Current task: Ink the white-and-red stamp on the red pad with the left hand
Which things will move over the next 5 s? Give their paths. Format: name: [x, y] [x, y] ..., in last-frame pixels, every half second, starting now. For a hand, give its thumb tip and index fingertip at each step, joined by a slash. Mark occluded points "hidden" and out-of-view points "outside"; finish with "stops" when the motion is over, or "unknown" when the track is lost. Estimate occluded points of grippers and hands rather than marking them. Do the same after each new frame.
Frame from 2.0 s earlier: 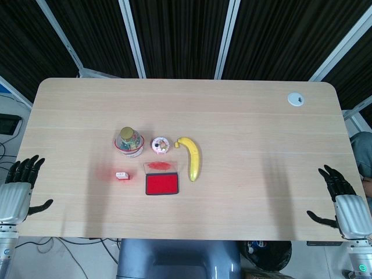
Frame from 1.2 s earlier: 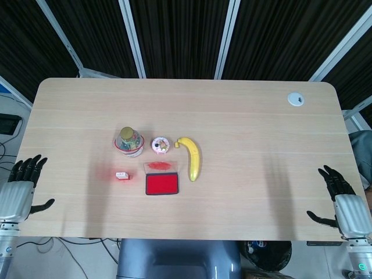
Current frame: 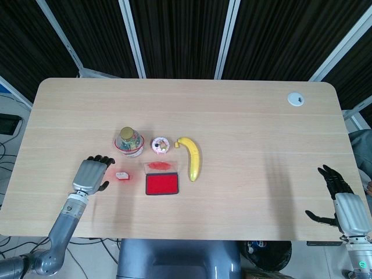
white-and-red stamp: [123, 176] [123, 176] [123, 176] [123, 176] [124, 177] [132, 178] [142, 181] hidden hidden hidden hidden
left robot hand: [108, 182]/[114, 162] [119, 181]/[124, 166] [121, 182]/[126, 170] [122, 181]/[127, 172] [123, 181]/[127, 173] [131, 182]/[135, 174] [144, 185]/[149, 176] [155, 184]/[162, 175] [157, 185]/[164, 176] stops

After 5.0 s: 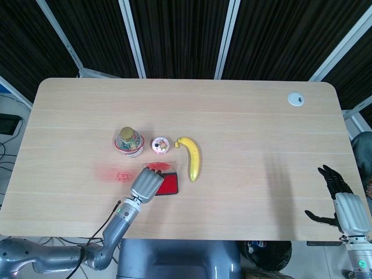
left robot hand: [157, 186]/[164, 177] [159, 184]/[167, 174] [158, 186]/[165, 177] [156, 186]/[164, 177] [155, 181]/[163, 171] [126, 180]/[131, 168] [121, 176]/[126, 164] [125, 177]/[133, 165] [126, 177]/[134, 166] [124, 177]/[133, 166] [123, 177]/[131, 166]

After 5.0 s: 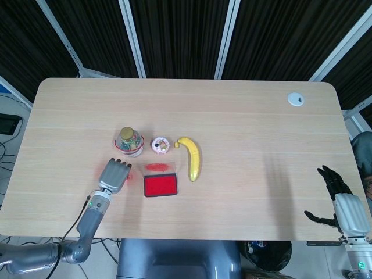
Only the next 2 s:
left robot hand: [123, 177]/[131, 166] [122, 178]/[130, 166] [119, 180]/[128, 162] [97, 185]/[104, 152] [78, 187]/[80, 149]

